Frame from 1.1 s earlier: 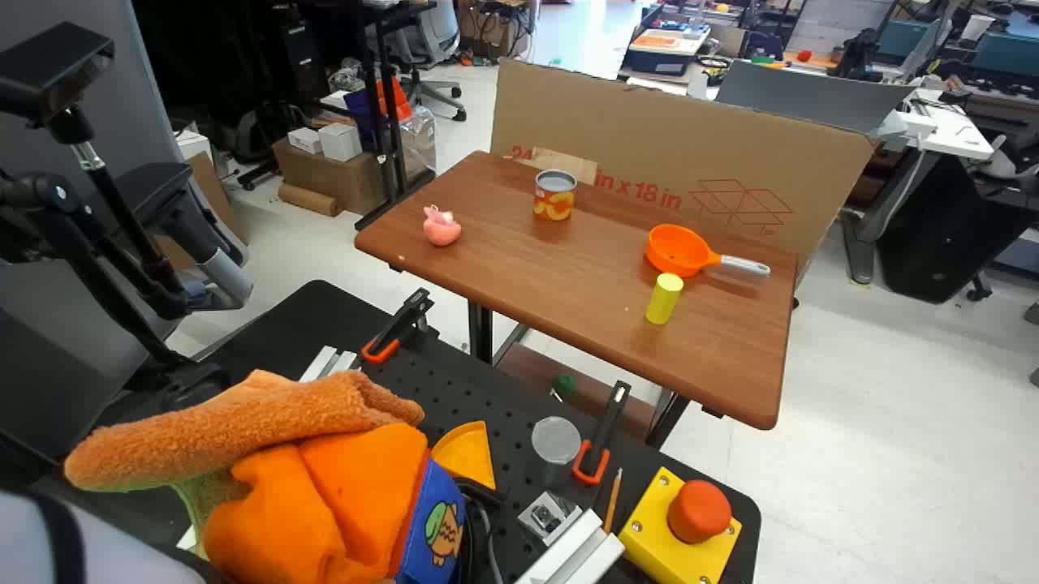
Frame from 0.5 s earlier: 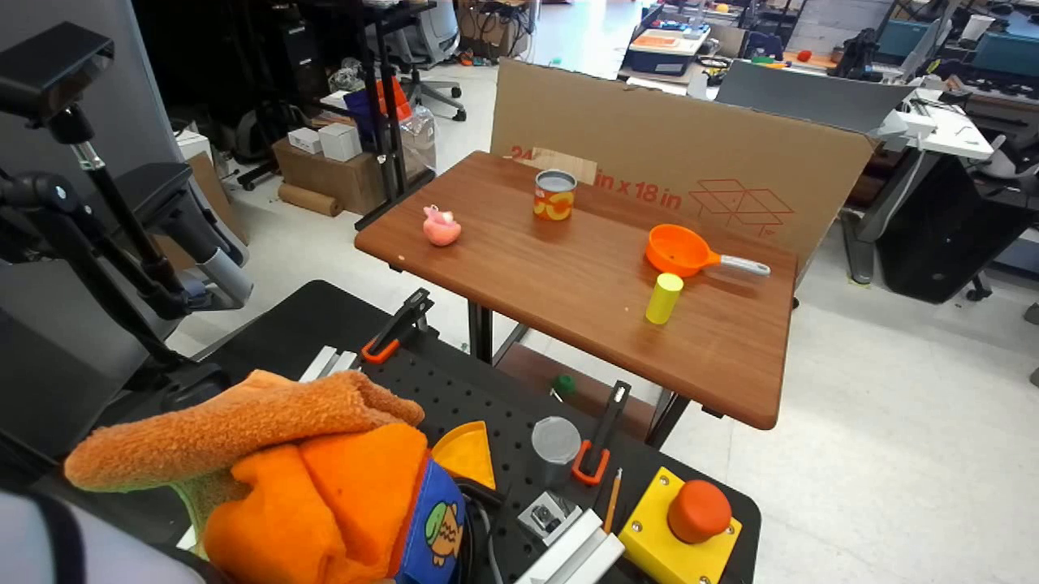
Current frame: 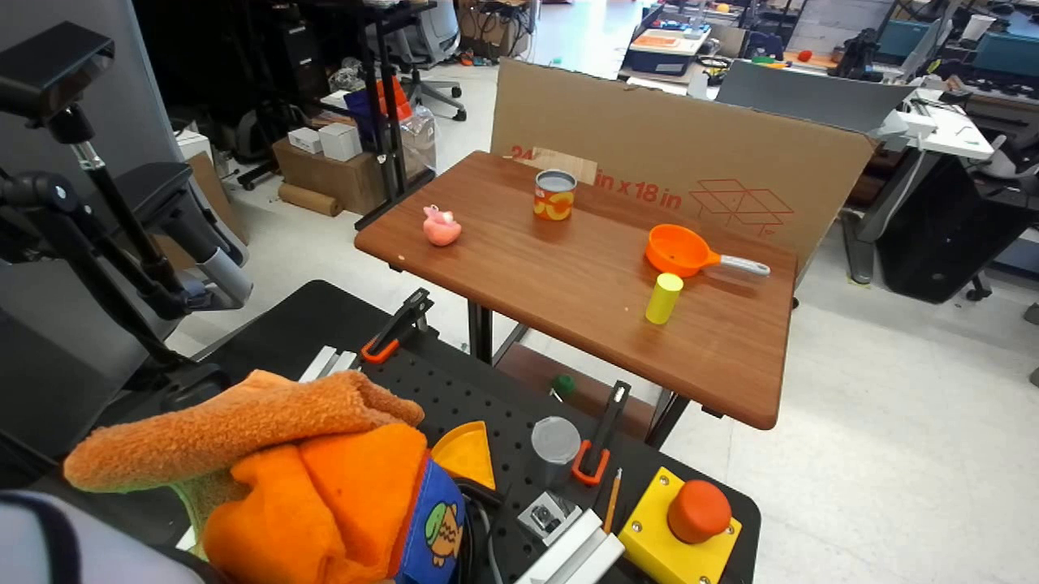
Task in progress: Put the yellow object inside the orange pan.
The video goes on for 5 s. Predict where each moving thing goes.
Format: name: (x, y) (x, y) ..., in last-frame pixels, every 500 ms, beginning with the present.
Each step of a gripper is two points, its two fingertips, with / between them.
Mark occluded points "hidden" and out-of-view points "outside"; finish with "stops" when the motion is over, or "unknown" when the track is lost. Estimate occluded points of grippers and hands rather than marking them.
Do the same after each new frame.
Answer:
yellow cylinder: (664, 298) (664, 298) (664, 298) (664, 298) (664, 298) (666, 300) (678, 288) (689, 223) (683, 181) (670, 220) (667, 232)
gripper: outside (647, 100)/(576, 73) (667, 222)/(602, 193) (681, 272)/(619, 245) (689, 285)/(627, 260) (690, 300)/(640, 282) (698, 302)/(670, 292) (705, 210)/(680, 198) (699, 183)/(678, 169) (681, 230)/(662, 216) (676, 243)/(658, 228)

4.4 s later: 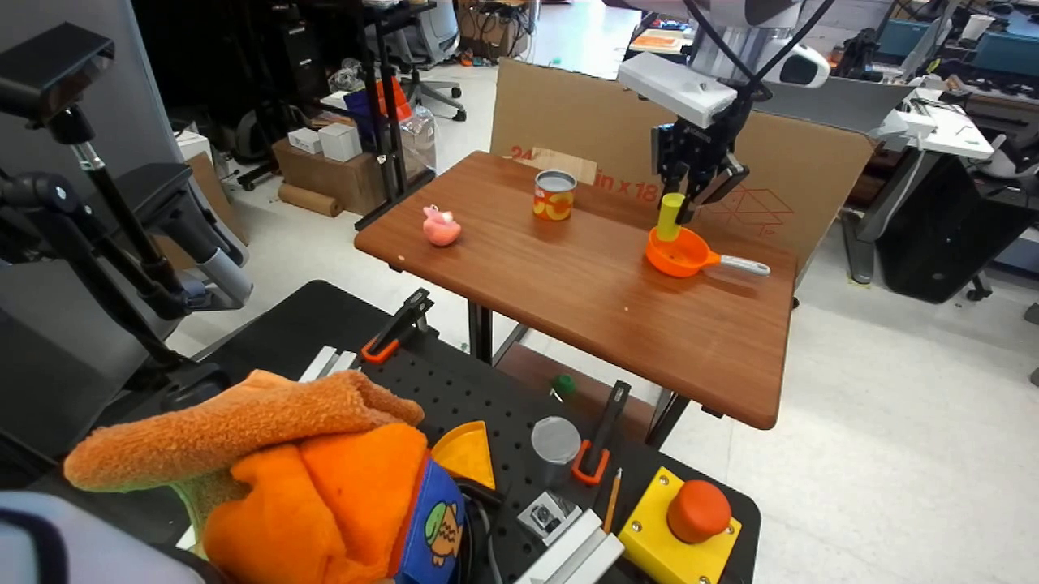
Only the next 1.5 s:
yellow cylinder: (670, 217) (667, 230) (664, 242) (664, 242)
gripper: (683, 225)/(664, 210) (678, 240)/(660, 226) (674, 249)/(657, 235) (688, 238)/(651, 209)

